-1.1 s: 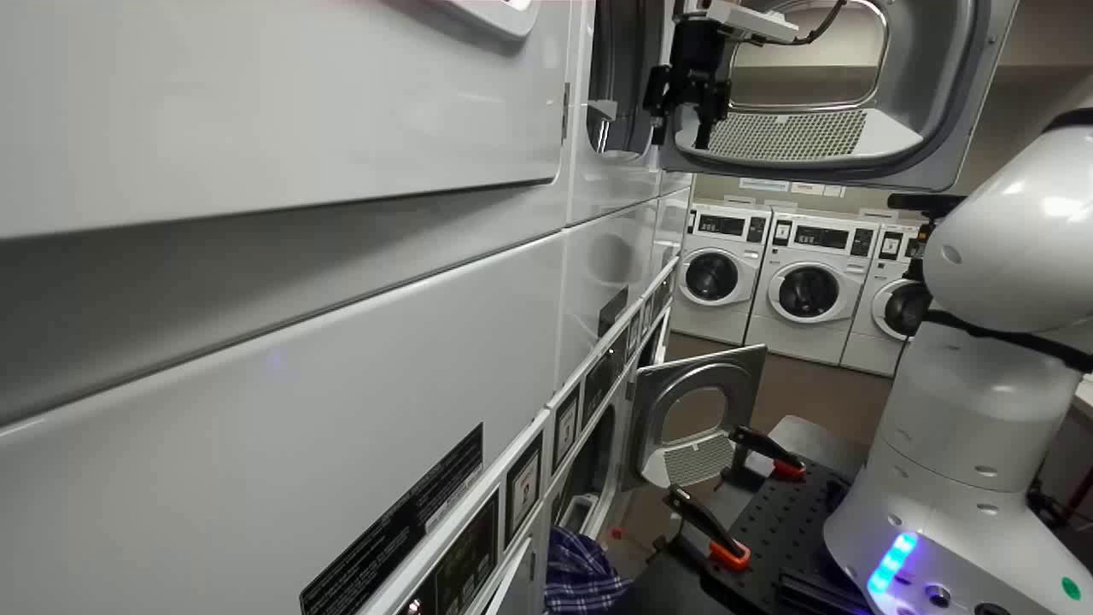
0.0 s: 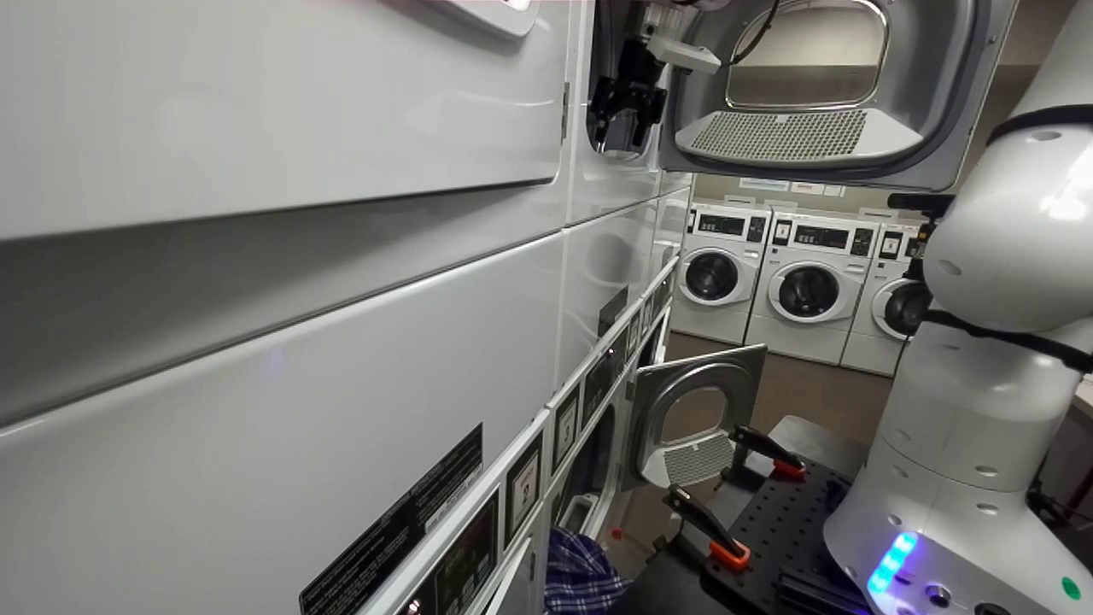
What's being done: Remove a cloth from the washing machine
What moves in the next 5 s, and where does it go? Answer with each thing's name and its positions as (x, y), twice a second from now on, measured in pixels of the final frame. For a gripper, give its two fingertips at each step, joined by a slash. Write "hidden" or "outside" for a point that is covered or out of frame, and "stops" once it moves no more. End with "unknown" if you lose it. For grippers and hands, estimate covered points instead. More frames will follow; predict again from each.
navy and cream knitted cloth: hidden hidden hidden hidden hidden hidden hidden (594, 130) (613, 119) (638, 122) (666, 130)
gripper: (635, 145)/(601, 142) (579, 145)/(549, 143) (554, 147)/(525, 145) (557, 156)/(528, 155) (551, 157)/(532, 156) (546, 156)/(541, 156) (557, 149)/(553, 149) (588, 121)/(584, 120) (645, 92)/(641, 91) (709, 92)/(705, 91) (763, 111)/(759, 111)

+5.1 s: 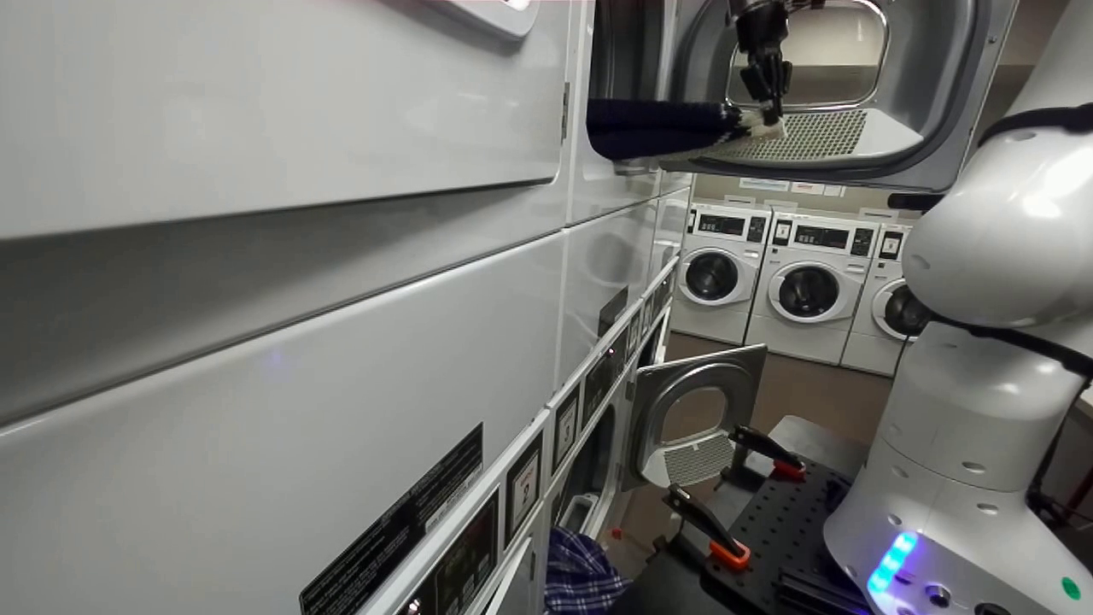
navy and cream knitted cloth: (673, 132) (688, 175) (790, 274) (798, 350) (731, 372) (717, 379) (719, 392) (669, 484) (618, 576) stops
blue plaid cloth: (581, 574) (581, 574) (581, 574) (581, 574) (581, 574) (581, 574) (581, 574) (584, 577) (587, 579) (599, 593) (599, 593)
gripper: (775, 122)/(772, 123) (828, 171)/(826, 172) (867, 193)/(867, 195) (830, 223)/(829, 226) (783, 242)/(781, 244) (773, 248)/(771, 250) (749, 254)/(746, 255) (738, 251)/(730, 255) (746, 237)/(722, 247) (731, 214)/(701, 222) (714, 163)/(683, 165)

